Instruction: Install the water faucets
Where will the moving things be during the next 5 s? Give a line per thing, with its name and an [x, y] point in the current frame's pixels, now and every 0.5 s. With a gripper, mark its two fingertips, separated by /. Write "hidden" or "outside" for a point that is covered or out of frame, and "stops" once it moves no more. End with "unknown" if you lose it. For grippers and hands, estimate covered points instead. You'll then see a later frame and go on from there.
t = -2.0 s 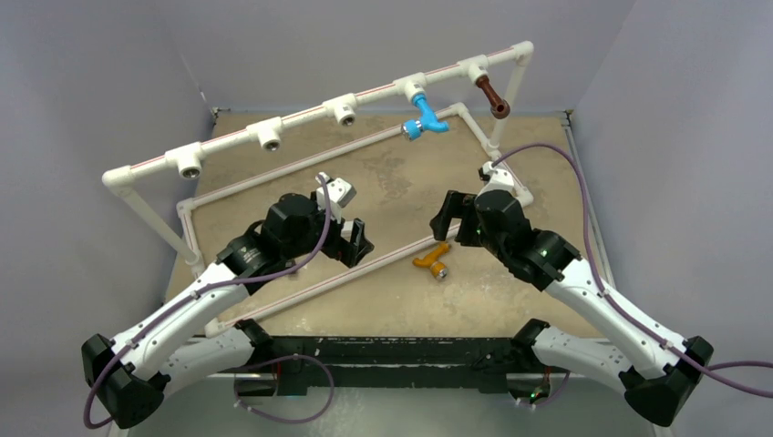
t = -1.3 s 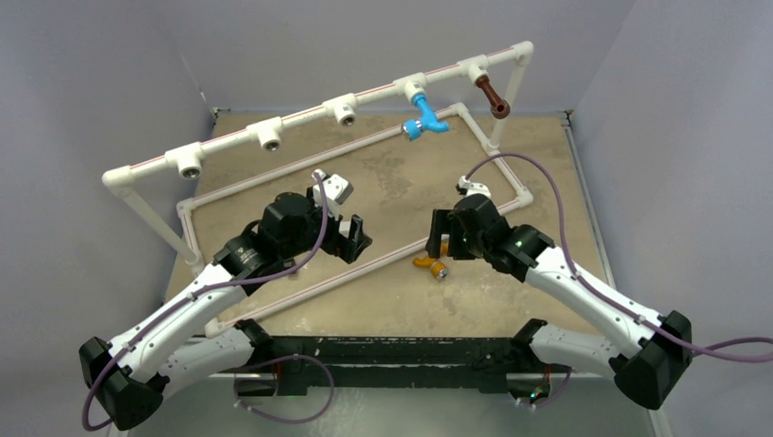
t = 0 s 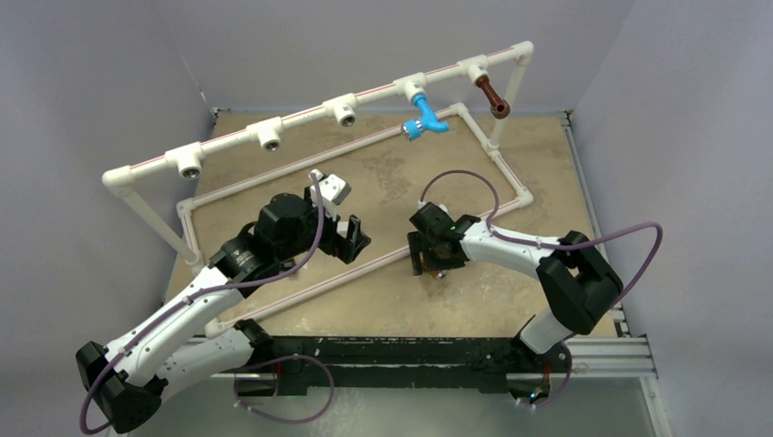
orange faucet: [432, 261] hidden [430, 262] [410, 247] [373, 259] [362, 267] [366, 271] [368, 282] [367, 283] [363, 280] [363, 268]
robot's left gripper: [342, 216]/[370, 236] [341, 215]/[369, 236] [339, 214]/[368, 234] [324, 208]/[357, 223] [320, 206]/[353, 220] [332, 234]/[360, 249] [352, 255]/[373, 266] [365, 255]/[372, 258] [366, 256]/[370, 258] [358, 255]/[362, 256] [351, 245]/[356, 245]
robot's right gripper: [418, 272]/[445, 267] [417, 279]/[437, 274] [422, 277]/[436, 274] [408, 258]/[421, 254] [381, 279]/[390, 268] [374, 286]/[376, 270] [380, 287]/[377, 270] [383, 290]/[380, 274] [382, 290]/[380, 273] [380, 290]/[384, 263] [386, 271]/[399, 247]

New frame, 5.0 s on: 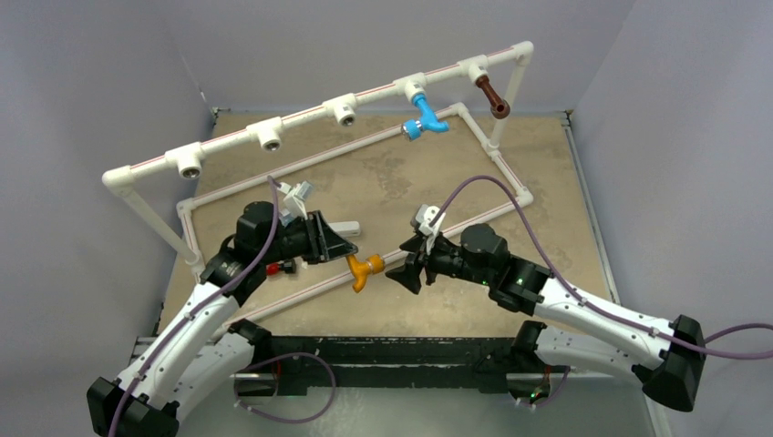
orange faucet: [364, 268] [362, 256] [360, 244] [359, 239] [359, 237] [359, 235] [371, 243] [379, 267] [377, 283] [372, 283] [368, 280]
robot's left gripper: [351, 246]/[356, 245] [346, 239]/[351, 237] [342, 228]/[345, 225] [340, 222]/[343, 219] [341, 222]/[343, 219] [341, 219]/[343, 217] [338, 228]/[348, 222] [342, 242]/[355, 250] [348, 276]/[353, 288] [354, 289]/[354, 294] [356, 288]/[356, 291]
robot's right gripper: [386, 272]/[399, 247] [379, 267]/[391, 255] [364, 266]/[372, 260] [359, 249]/[361, 250] [351, 247]/[352, 250] [350, 247]/[351, 248] [366, 252]/[367, 252] [379, 281]/[381, 279] [383, 302]/[383, 299] [373, 298]/[373, 295] [368, 294]/[368, 292]

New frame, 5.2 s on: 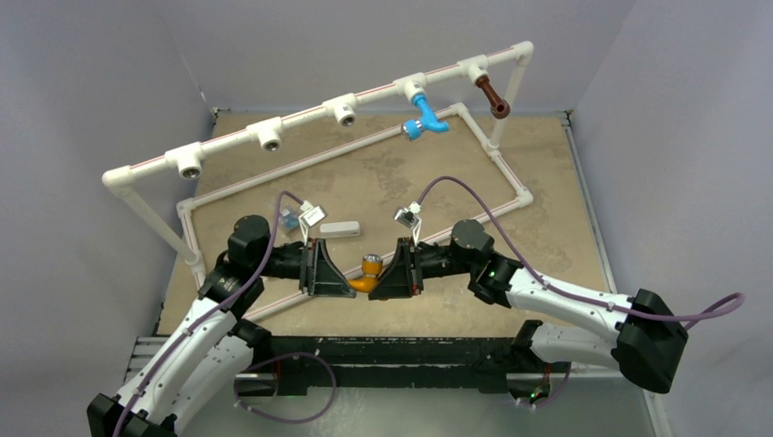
orange faucet: [367, 279] [368, 277] [370, 271] [370, 263] [370, 259] [372, 257] [381, 248] [389, 221] [390, 189] [385, 173] [382, 163]
robot's left gripper: [356, 288]/[356, 290] [356, 287]/[356, 289] [359, 278]/[359, 280] [360, 271]/[361, 271] [361, 268]/[361, 269] [362, 267]/[363, 268] [355, 251]/[363, 253] [332, 183]/[347, 189] [305, 101]/[306, 101] [260, 74]/[261, 74] [250, 74]/[251, 74]
robot's right gripper: [368, 294]/[368, 292] [371, 292]/[372, 286] [374, 287]/[375, 282] [374, 271]/[375, 269] [375, 265]/[375, 264] [378, 263]/[378, 263] [387, 260]/[389, 259] [400, 223]/[403, 221] [397, 189]/[400, 186] [390, 177]/[394, 174] [388, 173]/[392, 170]

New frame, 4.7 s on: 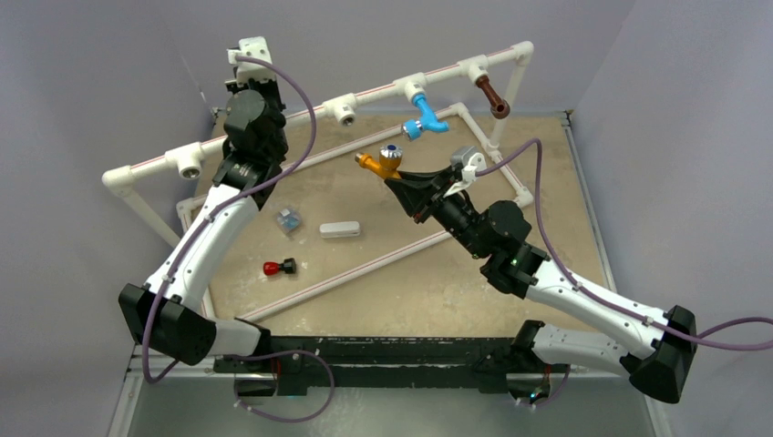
orange faucet: [383, 167] [380, 159] [376, 151] [373, 147] [367, 146] [363, 145] [360, 142] [355, 142] [352, 141] stops
robot's left gripper: [250, 70]/[251, 70] [259, 83]/[260, 83] [262, 88]/[263, 88] [262, 89]/[263, 89] [260, 89]/[261, 89] [260, 89]/[261, 89] [260, 89]/[261, 89] [260, 89]/[261, 89] [261, 89]/[262, 89] [260, 88]/[261, 88] [253, 88]/[254, 88]
robot's right gripper: [389, 175]/[393, 173] [386, 172]/[390, 169] [382, 164]/[386, 161] [373, 162]/[377, 159] [373, 160]/[378, 158] [364, 155]/[369, 153] [362, 152]/[367, 149] [357, 154]/[362, 151] [358, 157]/[361, 153] [356, 154]/[360, 150] [356, 147]/[360, 143]

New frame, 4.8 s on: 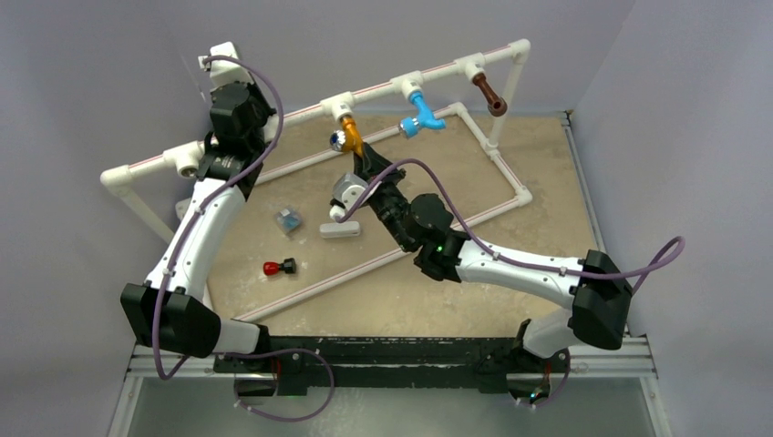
robot's right gripper: [357, 148]/[360, 144] [354, 144]/[358, 141] [355, 143]/[359, 140] [356, 138]/[361, 137] [353, 137]/[357, 137] [345, 138]/[349, 139] [344, 138]/[347, 139] [340, 138]/[343, 141] [338, 138]/[339, 142] [324, 144]/[330, 152] [329, 139]/[340, 150]

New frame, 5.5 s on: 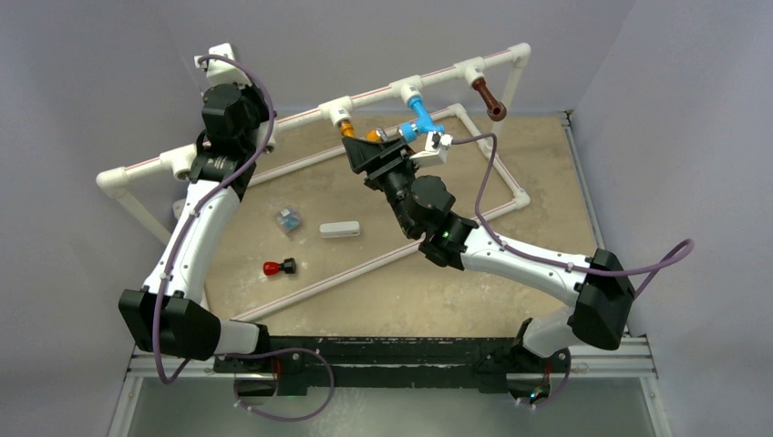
robot's right gripper: [346, 138]/[358, 147] [350, 141]/[355, 145] [347, 141]/[348, 147] [345, 142]/[346, 151] [350, 155]/[355, 172] [377, 164]/[390, 170] [384, 173]/[412, 160] [382, 181]/[410, 150] [372, 177]/[384, 149] [355, 166]/[358, 144] [350, 153]/[352, 134]

